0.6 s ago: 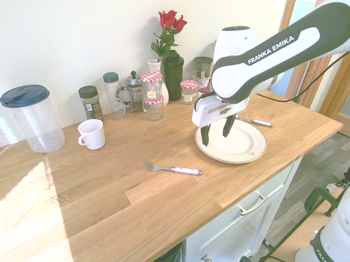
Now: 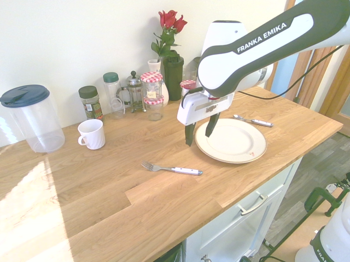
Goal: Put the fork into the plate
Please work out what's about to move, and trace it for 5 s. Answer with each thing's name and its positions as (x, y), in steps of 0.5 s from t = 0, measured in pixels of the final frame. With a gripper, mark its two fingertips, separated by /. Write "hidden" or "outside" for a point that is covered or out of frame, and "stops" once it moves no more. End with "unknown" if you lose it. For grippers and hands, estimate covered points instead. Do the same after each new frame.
fork with white handle: (172, 169) (172, 169) (172, 169) (172, 169) (173, 168) (174, 166) (174, 163) (182, 135) (196, 125) (210, 128) (224, 132)
robot gripper: (189, 146)/(207, 137) (186, 159)/(203, 147) (184, 173)/(198, 157) (182, 185)/(194, 166) (186, 179)/(193, 168) (188, 176)/(192, 169) (187, 172)/(191, 167) (195, 144)/(199, 139) (208, 133)/(212, 129) (222, 137)/(226, 132) (235, 140)/(240, 135)

